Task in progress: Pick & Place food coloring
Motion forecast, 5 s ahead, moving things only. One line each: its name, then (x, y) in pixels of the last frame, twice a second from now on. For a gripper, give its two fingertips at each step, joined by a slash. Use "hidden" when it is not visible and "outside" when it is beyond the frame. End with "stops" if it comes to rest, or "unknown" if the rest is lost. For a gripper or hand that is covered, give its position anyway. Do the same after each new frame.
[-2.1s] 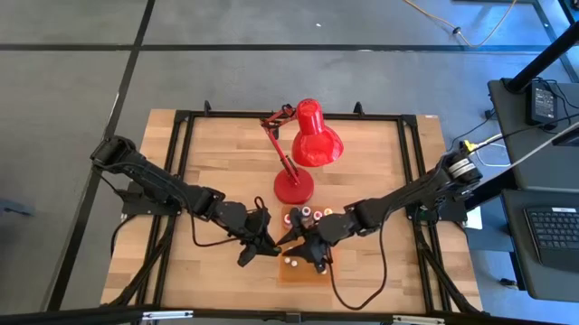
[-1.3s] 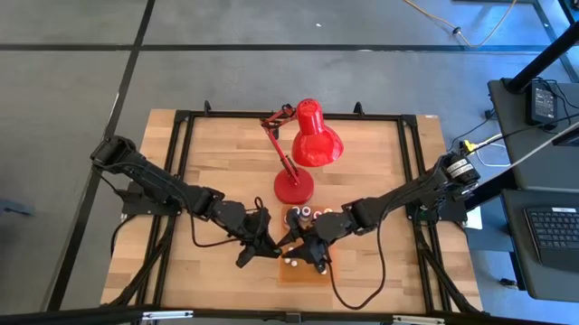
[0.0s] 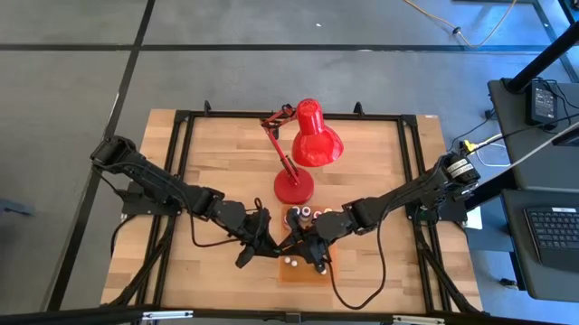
green food coloring bottle: (278, 250) (278, 250) (277, 251) (278, 243) (269, 230) (267, 230) (265, 226) (265, 225) (266, 227) (271, 229) (285, 235)
robot's left gripper: (280, 252)/(279, 256) (281, 249)/(279, 255) (266, 226)/(265, 236) (261, 226)/(258, 236) (261, 227)/(257, 237) (262, 224)/(259, 234) (264, 223)/(261, 232) (263, 224)/(262, 229) (263, 226)/(262, 229) (265, 228)/(264, 231) (284, 231)/(284, 234)
robot's right gripper: (280, 254)/(277, 250) (280, 254)/(278, 251) (281, 252)/(279, 248) (286, 247)/(284, 244) (274, 232)/(273, 228) (272, 233)/(271, 229) (270, 227)/(269, 223) (270, 227)/(269, 223) (270, 230)/(269, 225) (286, 230)/(284, 214) (311, 232)/(309, 215)

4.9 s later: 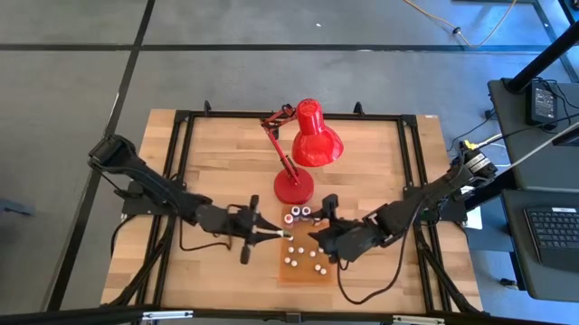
robot's left gripper: (281, 231)/(280, 234) (284, 235)/(284, 238) (289, 256)/(289, 259) (303, 264)/(303, 267) (301, 268)/(301, 270) (301, 269)/(301, 272) (301, 270)/(301, 274) (301, 270)/(301, 274) (300, 273)/(299, 277) (300, 271)/(299, 279) (309, 265)/(307, 273)
robot's right gripper: (308, 233)/(306, 216) (329, 233)/(326, 217) (336, 233)/(335, 216) (340, 236)/(337, 219) stops

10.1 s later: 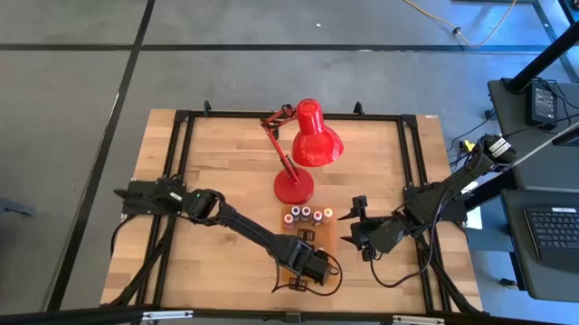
robot's left gripper: (310, 257)/(309, 263) (309, 258)/(309, 262) (310, 259)/(310, 262) (306, 258)/(306, 261) (306, 259)/(305, 262) (310, 250)/(310, 253) (318, 253)/(319, 256) (321, 252)/(322, 255) (325, 256)/(326, 259) (325, 257)/(326, 261) (295, 232)/(299, 242)
robot's right gripper: (341, 237)/(338, 220) (341, 237)/(338, 220) (341, 237)/(338, 220) (341, 237)/(338, 220) (341, 237)/(338, 220) (336, 242)/(333, 224) (333, 256)/(328, 238) (329, 261)/(325, 246) (329, 260)/(327, 255) (329, 259)/(327, 256) (334, 251)/(332, 247)

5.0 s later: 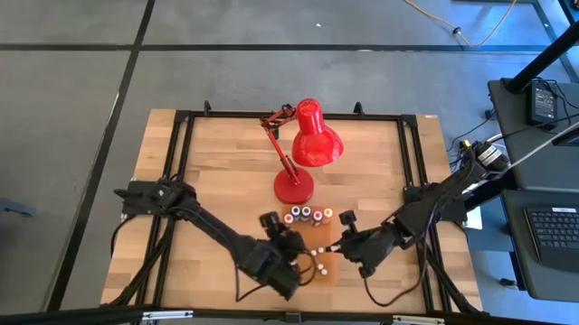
robot's left gripper: (293, 230)/(296, 239) (272, 234)/(275, 242) (263, 262)/(264, 271) stops
robot's right gripper: (334, 250)/(333, 246) (334, 245)/(333, 241) (328, 251)/(327, 247) (328, 248)/(327, 244) (326, 248)/(325, 244) (326, 248)/(325, 243) (327, 249)/(325, 242) (320, 249)/(319, 241) (312, 249)/(310, 242) stops

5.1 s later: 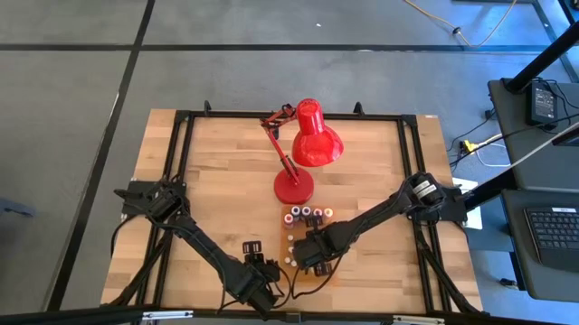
robot's left gripper: (262, 264)/(263, 273) (262, 263)/(263, 273) (262, 263)/(263, 272) (263, 263)/(263, 272) (264, 262)/(264, 271) (256, 251)/(257, 259) (275, 252)/(274, 258) (284, 249)/(281, 254) (290, 251)/(288, 256) (292, 257)/(289, 261) (291, 257)/(290, 259)
robot's right gripper: (312, 251)/(311, 243) (312, 249)/(310, 241) (312, 250)/(310, 242) (313, 249)/(311, 244) (313, 244)/(311, 240) (322, 242)/(320, 238) (303, 251)/(301, 245) (294, 256)/(293, 251) stops

